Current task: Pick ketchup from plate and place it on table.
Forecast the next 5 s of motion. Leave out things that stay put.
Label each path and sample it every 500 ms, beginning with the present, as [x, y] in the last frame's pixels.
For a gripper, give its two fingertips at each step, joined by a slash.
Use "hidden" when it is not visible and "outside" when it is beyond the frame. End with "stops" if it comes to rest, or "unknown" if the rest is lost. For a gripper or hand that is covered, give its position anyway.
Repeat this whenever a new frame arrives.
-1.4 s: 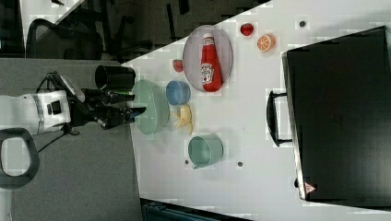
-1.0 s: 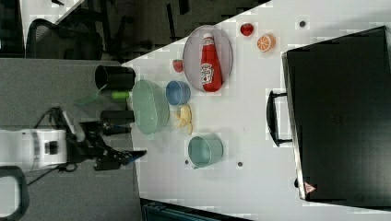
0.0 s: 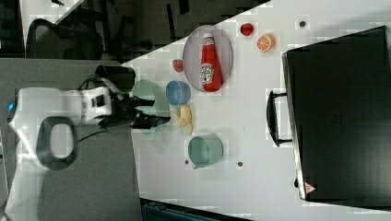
red ketchup bottle: [210, 65] [210, 65] [210, 65] [210, 65] [210, 65] [213, 62] [210, 62] [196, 67] [162, 81] [181, 99] [212, 118]
robot gripper: [170, 119]/[155, 103] [192, 107]/[174, 97] [204, 94]/[187, 87] [215, 81]/[199, 76] [219, 68]/[205, 66] [223, 66]/[208, 64] [220, 67]/[206, 64] [207, 72]/[192, 70] [175, 89]/[160, 86] [194, 106]/[178, 105] [223, 124]/[208, 121]

